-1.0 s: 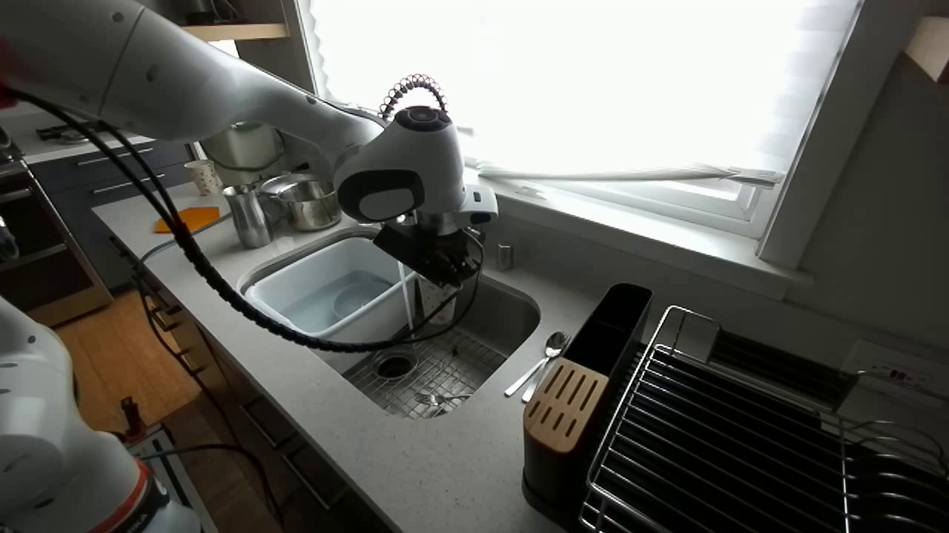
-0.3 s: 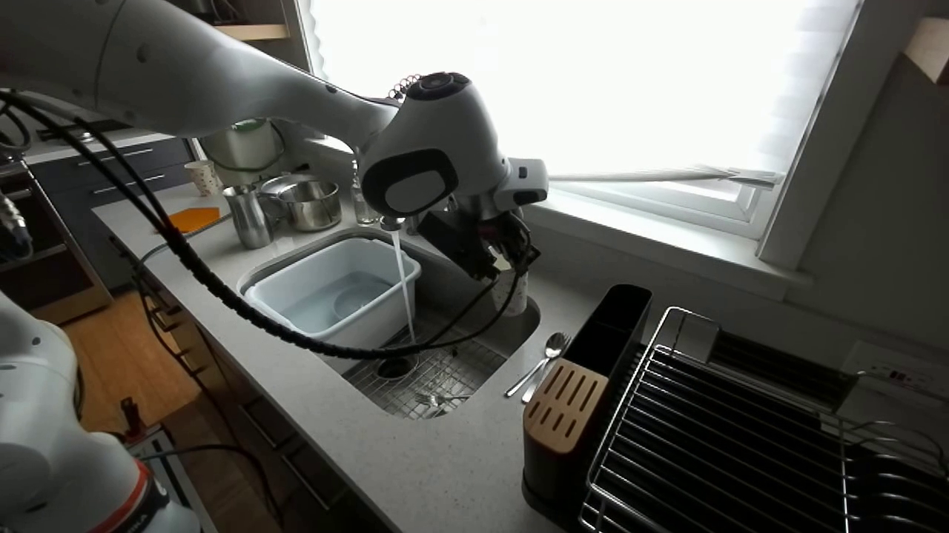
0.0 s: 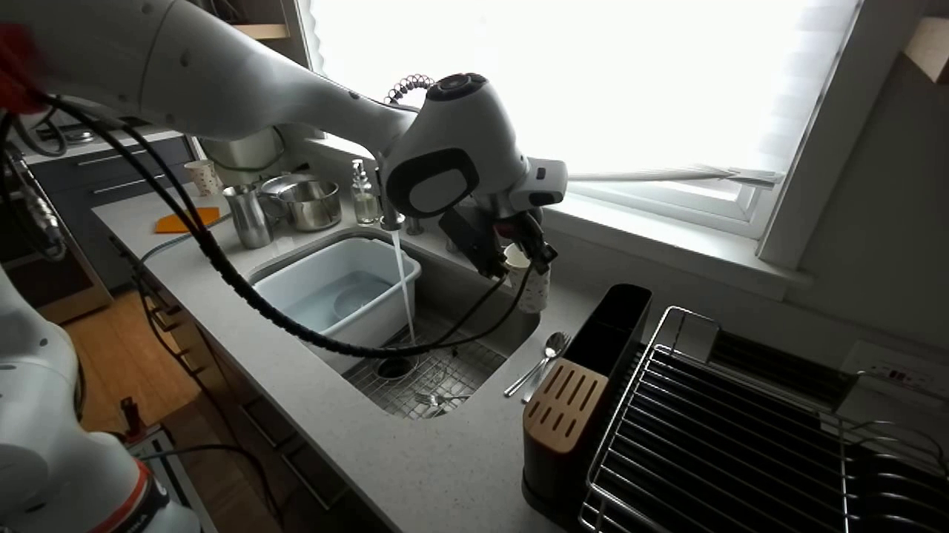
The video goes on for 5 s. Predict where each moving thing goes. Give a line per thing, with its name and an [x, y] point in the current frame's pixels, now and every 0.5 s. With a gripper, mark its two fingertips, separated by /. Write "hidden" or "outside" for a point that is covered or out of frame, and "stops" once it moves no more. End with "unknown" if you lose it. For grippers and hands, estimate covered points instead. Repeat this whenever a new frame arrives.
white patterned paper cup: [526, 278] [551, 284] [562, 295] stops
gripper: [543, 273]/[541, 271] [562, 282]/[561, 281] [570, 289]/[568, 286] [583, 284]/[570, 263] [568, 213]/[541, 191] [514, 184]/[482, 166] [488, 205]/[455, 188] [491, 214]/[457, 198] [491, 207]/[474, 199] [485, 205]/[485, 205] [483, 203]/[483, 202]

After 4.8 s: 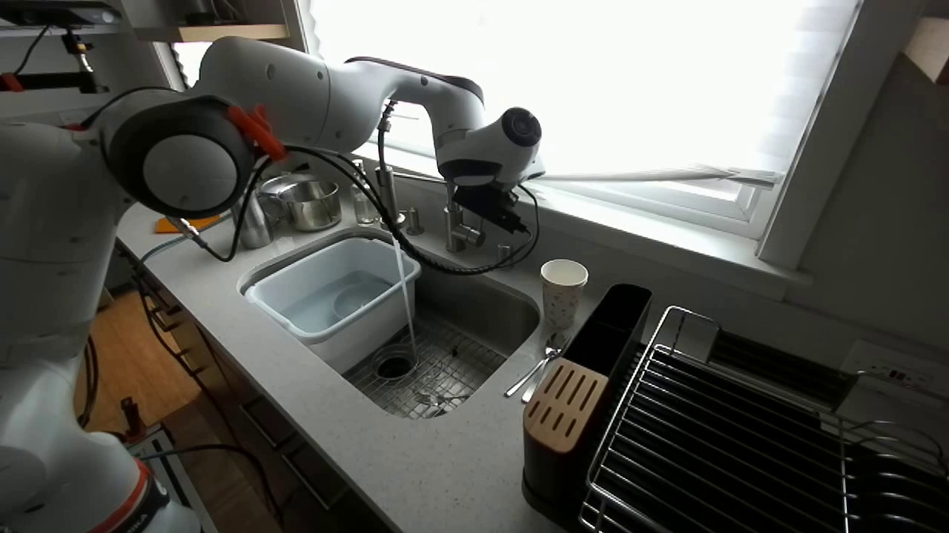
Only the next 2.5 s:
gripper: [486, 204]/[485, 204] [480, 202]/[480, 202] [482, 204]/[477, 201] [488, 217]/[465, 201] [483, 215]/[446, 193] [452, 223]/[416, 200]

